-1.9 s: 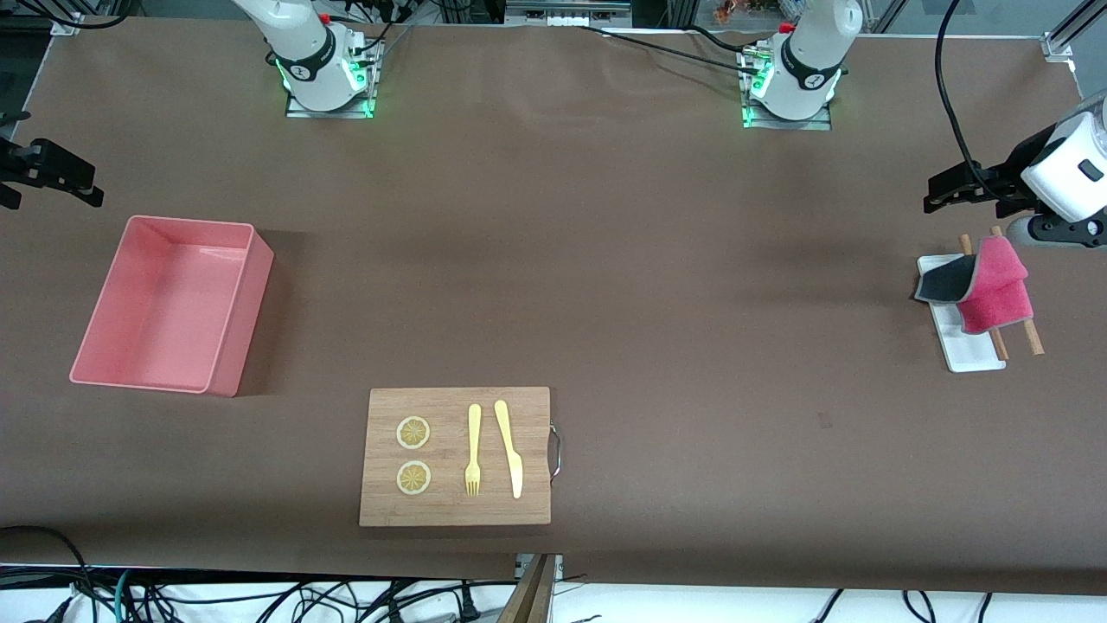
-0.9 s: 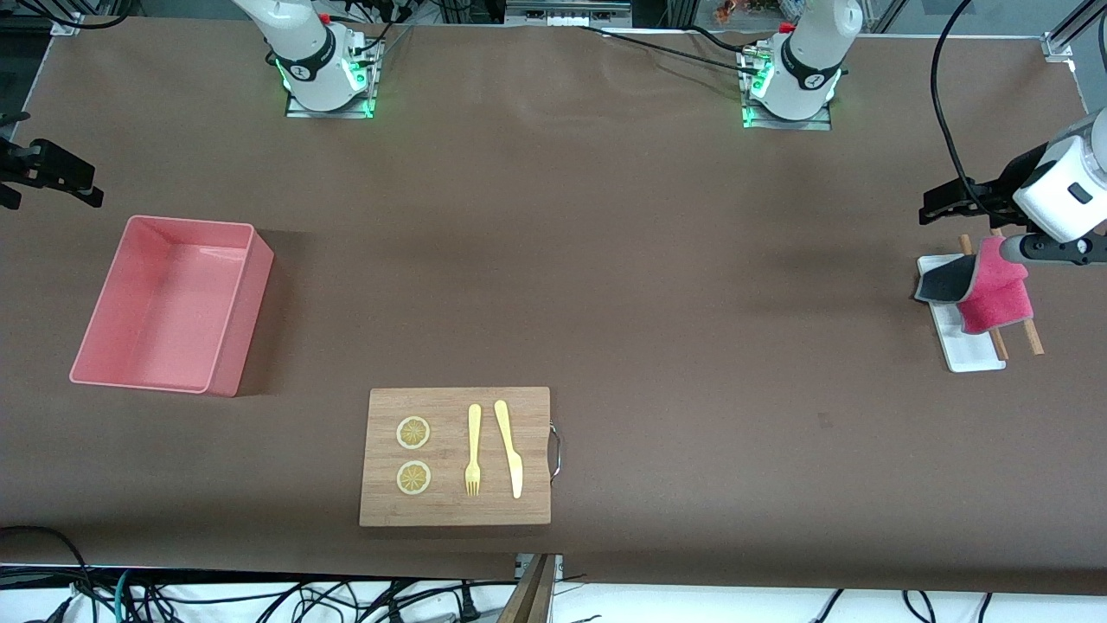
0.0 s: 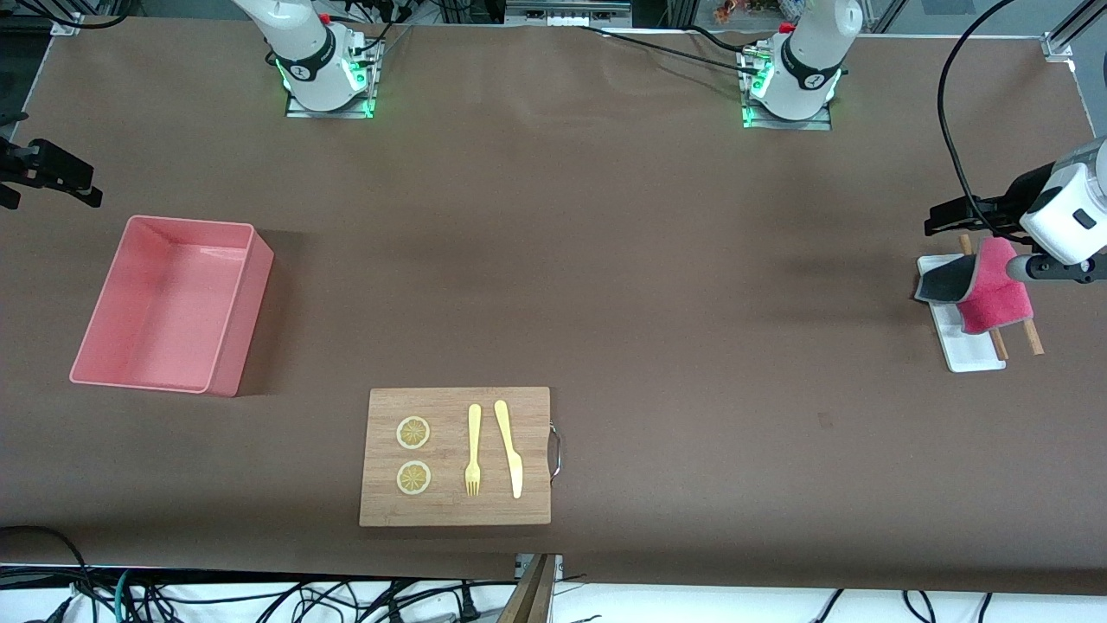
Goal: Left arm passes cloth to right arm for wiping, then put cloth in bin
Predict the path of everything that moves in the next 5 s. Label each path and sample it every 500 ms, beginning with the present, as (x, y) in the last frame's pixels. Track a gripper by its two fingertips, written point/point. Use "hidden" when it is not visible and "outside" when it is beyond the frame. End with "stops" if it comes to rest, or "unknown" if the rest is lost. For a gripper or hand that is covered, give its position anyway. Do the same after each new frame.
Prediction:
pink and grey cloth: (982, 286) (982, 286) (982, 286) (982, 286) (982, 286) (982, 286) (981, 286) (984, 286) (988, 287) (979, 282) (918, 270)
robot's left gripper: (927, 228)/(990, 229) (933, 236)/(994, 234) (991, 257)/(1042, 260) (997, 269)/(1040, 275) (993, 275)/(1027, 282) (1003, 275)/(1023, 281) (1009, 275)/(1022, 279) (1016, 276)/(1019, 277) (1019, 277)/(1019, 277) (1026, 274)/(1026, 274) (952, 255)/(952, 256)
robot's right gripper: (20, 202)/(96, 201) (18, 202)/(94, 201) (17, 202)/(94, 201) (17, 202)/(94, 201) (18, 202)/(94, 201) (52, 226)/(122, 224) (93, 242)/(159, 237) (168, 262)/(226, 266) (256, 275)/(308, 288) (309, 281)/(359, 300) (344, 284)/(390, 308)

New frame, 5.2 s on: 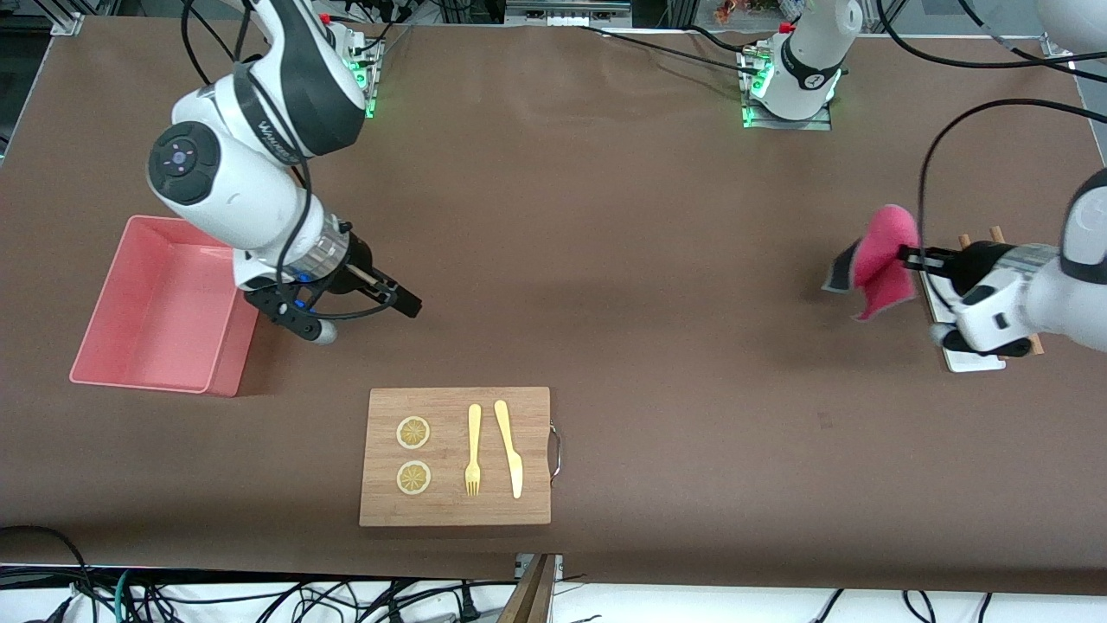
pink and grey cloth: (877, 263) (750, 227) (641, 219) (552, 241) (534, 242) (533, 244) stops
robot's left gripper: (896, 249)/(896, 249) (762, 215)/(763, 215) (652, 202)/(652, 202) (557, 222)/(557, 222) (534, 225)/(534, 225) (538, 229)/(538, 229) (540, 231)/(540, 231) (540, 231)/(540, 231) (540, 231)/(540, 231) (541, 232)/(541, 232) (539, 244)/(549, 225)
robot's right gripper: (371, 285)/(415, 311) (409, 288)/(450, 317) (448, 280)/(486, 312) (461, 275)/(498, 307) (461, 266)/(498, 299) (458, 242)/(496, 277) (473, 235)/(501, 279) (493, 236)/(513, 281) (520, 256)/(525, 271) stops

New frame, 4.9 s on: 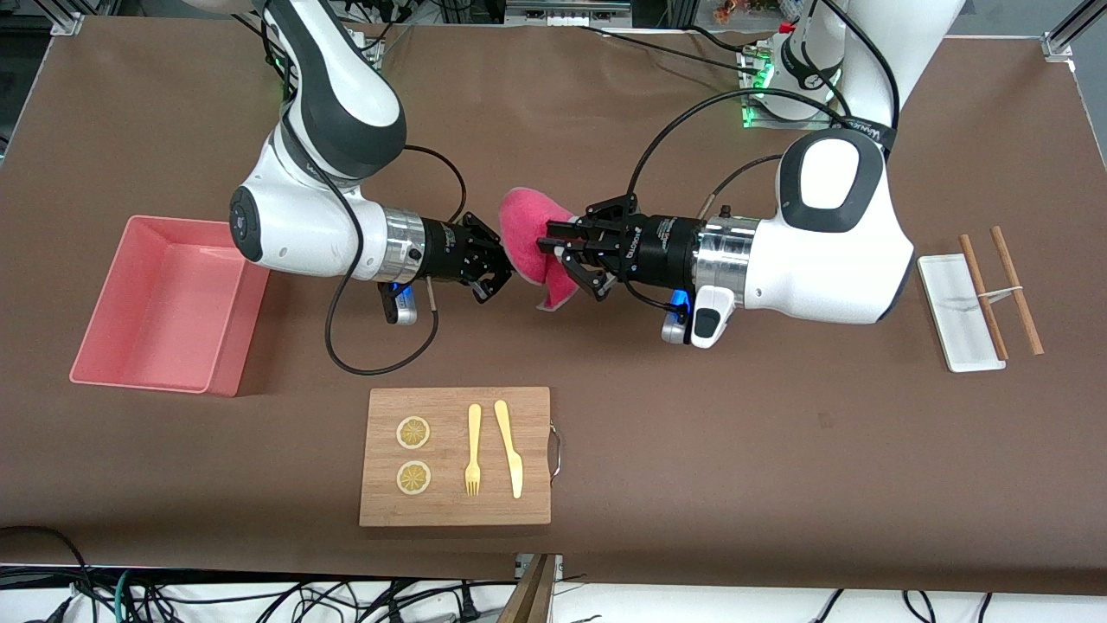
pink and grey cloth: (538, 247) (530, 275) (532, 285) (523, 285) (517, 283) (480, 290) (432, 301) (411, 301) (390, 301) (423, 302) (464, 303)
robot's left gripper: (539, 239)/(545, 227) (546, 269)/(571, 214) (547, 271)/(573, 213) (573, 252)/(607, 202) (743, 231)/(788, 191) (845, 164)/(908, 150) (877, 207)/(944, 208) (887, 229)/(958, 231) (889, 233)/(959, 234) (907, 232)/(977, 236) (917, 230)/(988, 233)
robot's right gripper: (523, 264)/(524, 265) (526, 264)/(526, 265) (519, 268)/(520, 269) (503, 269)/(503, 270) (487, 277)/(488, 278) (446, 296)/(447, 297) (358, 308)/(359, 308) (310, 315)/(311, 315) (349, 315)/(350, 316) (418, 310)/(419, 310) (480, 296)/(481, 297)

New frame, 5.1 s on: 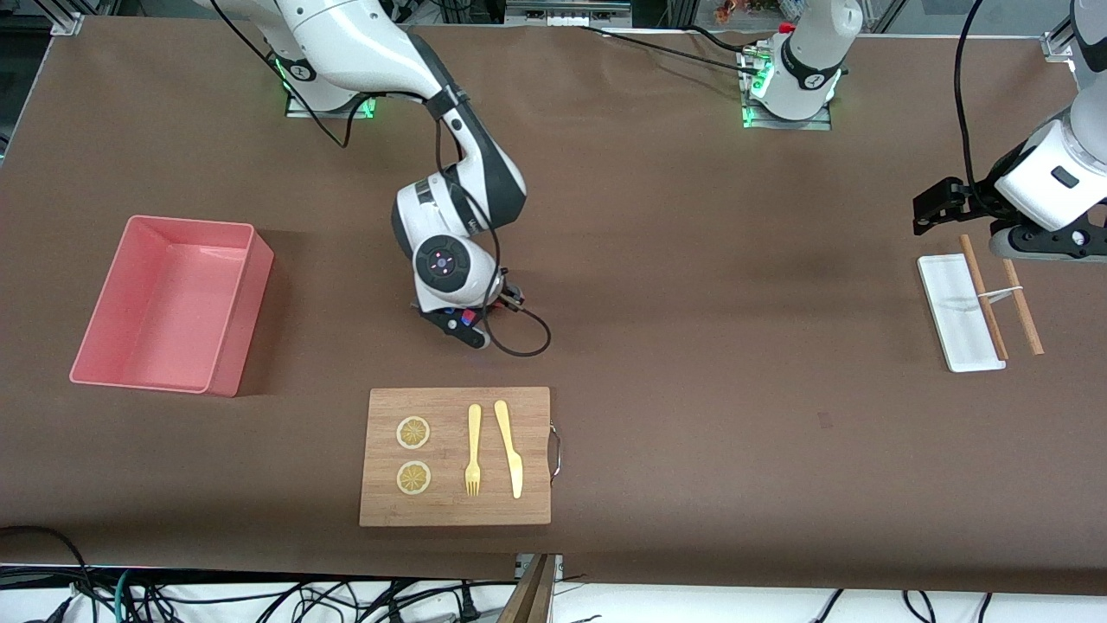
pink and grey cloth: (476, 303) (497, 296) (477, 293) (428, 296) (377, 305) (326, 314) (257, 308) (175, 288) (151, 294) (171, 317) (183, 320)
robot's left gripper: (916, 228)/(988, 231) (911, 225)/(982, 229) (905, 215)/(975, 220) (901, 209)/(972, 214) stops
robot's right gripper: (496, 292)/(497, 293) (520, 291)/(521, 291) (460, 308)/(461, 308) (396, 313)/(397, 313) (348, 318)/(349, 318) (309, 312)/(310, 312) (225, 287)/(226, 286) (126, 262)/(127, 262) (98, 280)/(99, 280) (134, 307)/(135, 307) (150, 317)/(157, 315)

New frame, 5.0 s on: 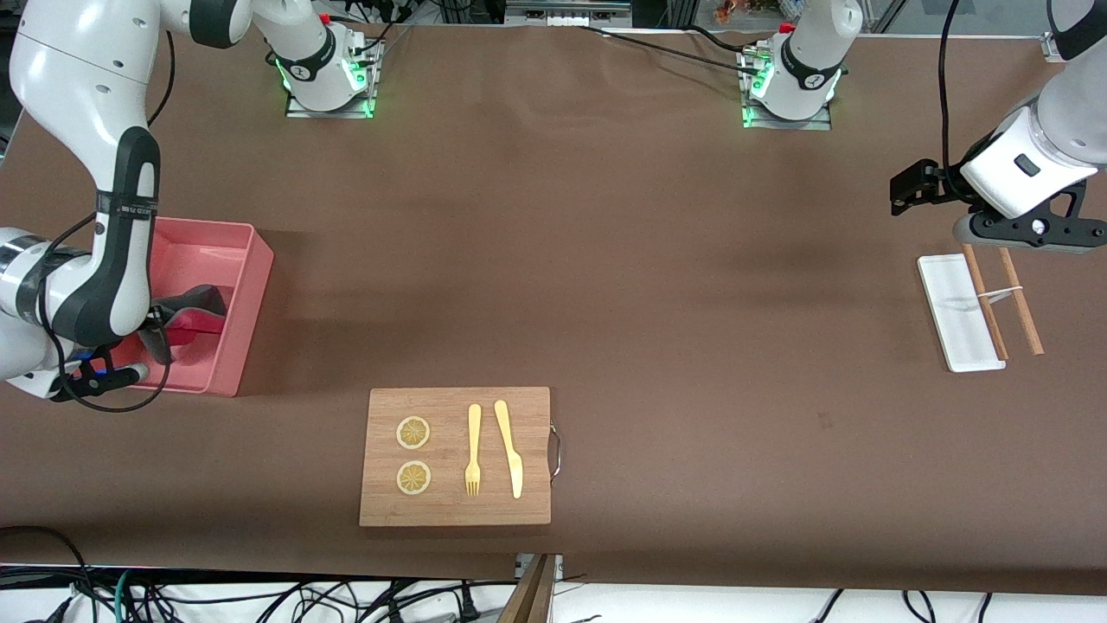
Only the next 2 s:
robot's right gripper: (150, 317)/(157, 315) (114, 315)/(160, 307) (98, 274)/(157, 271) (110, 231)/(174, 232) (72, 185)/(143, 185)

